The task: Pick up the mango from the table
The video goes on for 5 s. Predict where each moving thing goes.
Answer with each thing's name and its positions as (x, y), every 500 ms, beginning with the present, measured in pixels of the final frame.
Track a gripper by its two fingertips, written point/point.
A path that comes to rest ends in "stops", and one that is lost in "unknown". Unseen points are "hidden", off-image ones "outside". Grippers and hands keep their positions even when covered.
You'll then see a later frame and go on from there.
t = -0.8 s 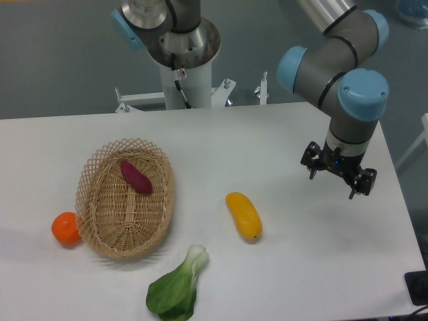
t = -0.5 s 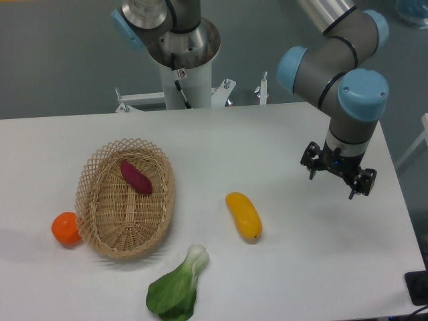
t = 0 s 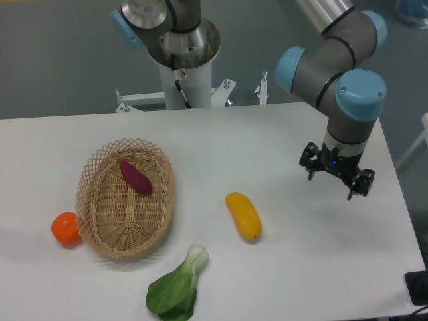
yellow mango: (244, 216) (244, 216) (244, 216) (244, 216) (244, 216) (244, 216) (244, 216) (244, 216) (246, 216) (253, 217) (271, 216)
gripper: (348, 196)/(312, 178) (338, 196)/(300, 182) (294, 199)/(258, 190) (277, 204)/(242, 195) (273, 216)/(237, 212) (271, 224)/(235, 222) (268, 226)/(232, 225) (266, 227)/(235, 228) (261, 228)/(240, 229) (268, 229)/(247, 230) (290, 233)/(267, 231)

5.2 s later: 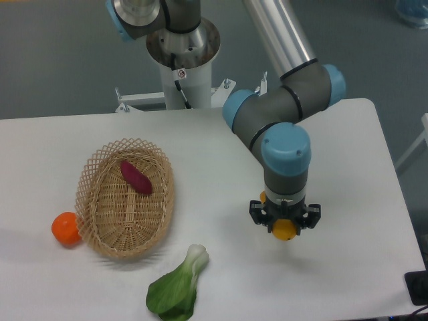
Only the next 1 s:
yellow mango: (278, 215) (292, 207) (305, 198)
gripper: (296, 231)/(273, 229) (310, 222)/(289, 217) (321, 216)/(301, 209)

